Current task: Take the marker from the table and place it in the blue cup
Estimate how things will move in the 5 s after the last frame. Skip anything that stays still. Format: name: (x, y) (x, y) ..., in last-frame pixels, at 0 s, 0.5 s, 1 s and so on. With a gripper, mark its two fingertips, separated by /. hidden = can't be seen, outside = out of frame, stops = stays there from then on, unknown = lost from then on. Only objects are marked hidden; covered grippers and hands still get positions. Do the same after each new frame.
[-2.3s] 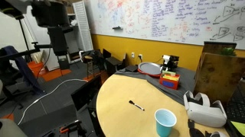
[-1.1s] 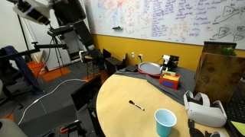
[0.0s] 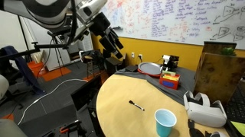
gripper: (122, 57)/(122, 48) (123, 52)/(124, 43) (123, 61)/(128, 48) (128, 71)/(134, 56) (128, 82)/(135, 68) (131, 87)/(137, 74) (135, 92)/(141, 78) (135, 94)/(141, 81) (134, 101)/(140, 88) (134, 103)/(141, 92) (130, 102)/(138, 92)

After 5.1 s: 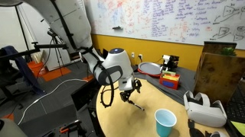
black and white marker: (137, 105) (137, 105) (137, 105) (137, 105) (137, 105) (137, 105) (137, 105) (137, 105) (138, 105) (141, 102) (145, 97)
gripper: (130, 102)/(139, 93) (132, 106)/(142, 97) (131, 106)/(141, 98) (131, 107)/(141, 99) (132, 110)/(142, 102) (134, 109)/(143, 102) (135, 109)/(143, 103) (136, 109)/(142, 105) (139, 106)/(140, 106) (142, 104)/(143, 103) (147, 98)/(148, 97)

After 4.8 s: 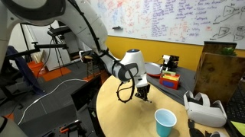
black and white marker: (144, 99) (148, 94) (152, 88) (156, 84) (161, 85) (166, 93) (168, 100) (169, 106) (168, 110) (169, 111) (170, 112)
gripper: (145, 100)/(146, 99) (149, 95)/(150, 94) (155, 89)/(155, 88) (158, 83)/(159, 82) (163, 84)/(164, 83) (168, 94)/(169, 92) (170, 100)/(172, 98) (170, 106)/(172, 104) (169, 110)/(171, 108) (169, 113)/(171, 111) (171, 112)/(173, 110)

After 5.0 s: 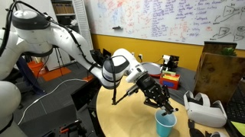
black and white marker: (170, 112) (171, 113) (172, 113) (168, 116) (164, 119) stops
gripper: (171, 112)/(173, 110) (174, 113)/(176, 111) (174, 113)/(175, 111) (172, 115)/(177, 109) (168, 115)/(178, 103) (172, 112)/(184, 99) (173, 110)/(185, 96) (173, 104)/(185, 90) (170, 95)/(179, 81) (163, 89)/(170, 76) (156, 84)/(162, 72)

